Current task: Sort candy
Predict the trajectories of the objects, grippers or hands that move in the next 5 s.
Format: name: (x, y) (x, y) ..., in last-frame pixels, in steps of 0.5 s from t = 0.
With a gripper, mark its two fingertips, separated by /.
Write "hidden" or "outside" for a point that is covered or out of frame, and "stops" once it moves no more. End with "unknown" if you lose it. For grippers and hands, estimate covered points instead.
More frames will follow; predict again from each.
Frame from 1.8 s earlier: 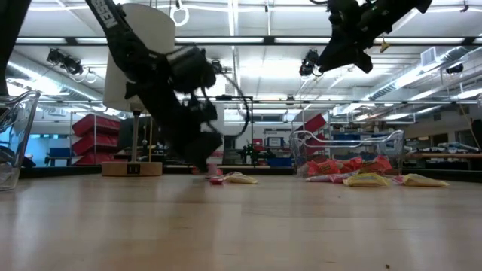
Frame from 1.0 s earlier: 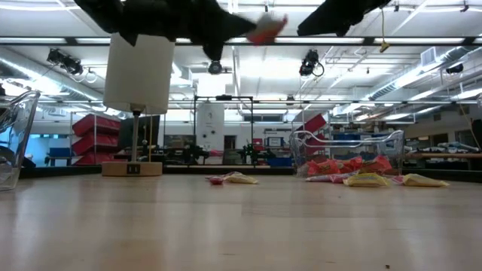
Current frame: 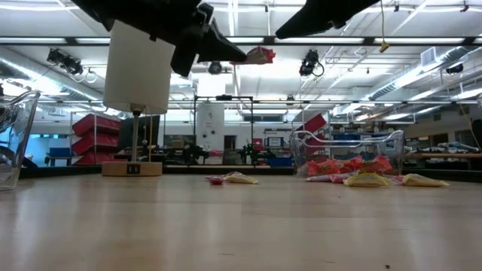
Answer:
orange wrapped candy: (255, 56) (248, 96) (241, 135) (234, 174) (234, 175) (234, 175) (233, 173) (239, 130) (249, 85) (259, 53) (270, 21)
robot's left gripper: (244, 57)/(244, 57) (246, 49)/(246, 49) (238, 69)/(238, 69) (222, 135)/(222, 135) (221, 155)/(221, 155) (221, 154)/(221, 154) (231, 139)/(231, 139) (233, 95)/(233, 95) (228, 35)/(228, 35) (233, 27)/(230, 20) (238, 33)/(236, 22)
robot's right gripper: (277, 37)/(279, 37) (270, 44)/(272, 43) (270, 47)/(271, 47) (266, 116)/(270, 119) (247, 158)/(253, 158) (244, 169)/(252, 169) (244, 174)/(244, 174) (243, 133)/(243, 133) (280, 50)/(280, 50) (286, 24)/(286, 24) (283, 28)/(283, 28)

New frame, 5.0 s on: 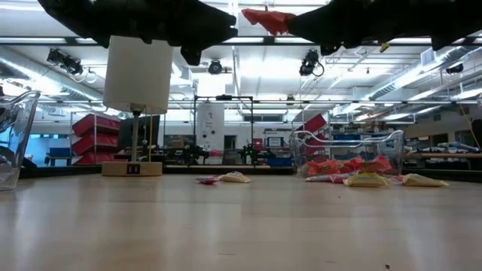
orange wrapped candy: (270, 21) (269, 23) (269, 23) (268, 22) (268, 26) (269, 34) (269, 47) (279, 83) (287, 115) (289, 134) (295, 144)
robot's left gripper: (238, 33)/(236, 22) (238, 30)/(236, 19) (247, 30)/(246, 18) (249, 20)/(247, 9) (248, 16)/(248, 16) (246, 25)/(246, 25) (246, 39)/(246, 39) (237, 78)/(237, 78) (230, 103)/(230, 103) (236, 111)/(236, 111) (237, 109)/(237, 108)
robot's right gripper: (283, 28)/(283, 28) (282, 28)/(282, 28) (280, 31)/(280, 31) (280, 32)/(280, 32) (280, 32)/(280, 32) (280, 43)/(280, 43) (283, 59)/(283, 59) (291, 80)/(291, 80) (299, 119)/(299, 119) (302, 164)/(302, 164) (313, 145)/(313, 145)

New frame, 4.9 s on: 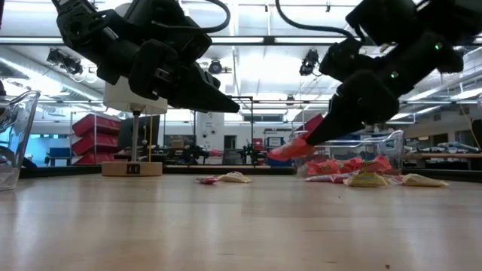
orange wrapped candy: (291, 149) (310, 126) (331, 106) (352, 87) (357, 113) (363, 137) (373, 156) (374, 162) stops
robot's left gripper: (237, 108)/(237, 108) (238, 109)/(238, 109) (238, 109)/(238, 109) (243, 99)/(243, 99) (243, 99)/(243, 98) (243, 98)/(243, 98) (243, 99)/(243, 99) (240, 106)/(240, 106) (235, 123)/(235, 123) stops
robot's right gripper: (306, 145)/(306, 145) (323, 119)/(323, 119) (353, 95)/(353, 95) (361, 81)/(361, 81) (362, 104)/(362, 104) (368, 133)/(368, 133) (371, 144)/(371, 143) (366, 132)/(368, 132) (346, 88)/(347, 89) (350, 83)/(348, 84) (362, 122)/(357, 123)

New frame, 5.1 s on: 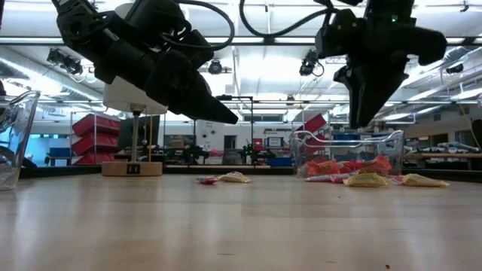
yellow wrapped candy: (367, 180) (367, 180) (367, 180) (366, 180) (368, 169) (381, 124) (395, 79) (460, 48) hidden hidden hidden
robot's left gripper: (236, 121)/(236, 121) (236, 121)/(236, 120) (237, 120)/(237, 120) (237, 120)/(237, 120) (236, 120)/(236, 120) (236, 121)/(236, 121) (243, 108)/(243, 107) (248, 97)/(248, 97) stops
robot's right gripper: (363, 127)/(357, 127) (369, 168)/(363, 165) (373, 186)/(368, 183) (371, 185)/(368, 183) (370, 183)/(369, 183) (368, 143)/(368, 143) (400, 82)/(399, 82) outside outside outside outside

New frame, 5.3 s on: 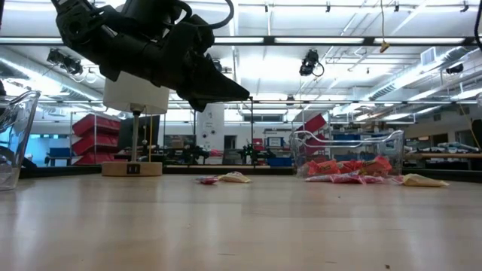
robot's left gripper: (248, 96)/(248, 96) (248, 96)/(248, 96) (248, 96)/(248, 96) (248, 96)/(248, 95) (248, 95)/(248, 95) (248, 95)/(248, 95) (247, 96)/(247, 95) (216, 144)/(216, 144) (208, 150)/(206, 152) (203, 169)/(197, 176) (210, 182)/(205, 189)
robot's right gripper: outside outside outside outside outside outside outside (454, 31)/(453, 36) (432, 40)/(431, 44) (430, 40)/(429, 44) (428, 39)/(427, 43)

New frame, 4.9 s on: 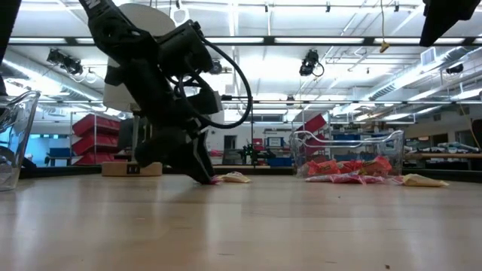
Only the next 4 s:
pink wrapped candy: (212, 181) (233, 155) (253, 128) (273, 102) (288, 58) (296, 26) (297, 19) (301, 19) (313, 21)
robot's left gripper: (210, 182)/(205, 190) (210, 184)/(208, 188) (234, 169)/(233, 170) (274, 100)/(274, 99) (292, 37)/(291, 36) (297, 20)/(296, 18) (297, 13)/(296, 11) (297, 14)/(296, 12) (296, 35)/(293, 26)
robot's right gripper: (429, 39)/(428, 43) (426, 39)/(426, 43) (396, 21)/(393, 25) (353, 13)/(346, 17) (320, 2)/(311, 10) (308, 11)/(299, 18) (304, 11)/(299, 15) (303, 11)/(303, 12) (305, 12)/(305, 13)

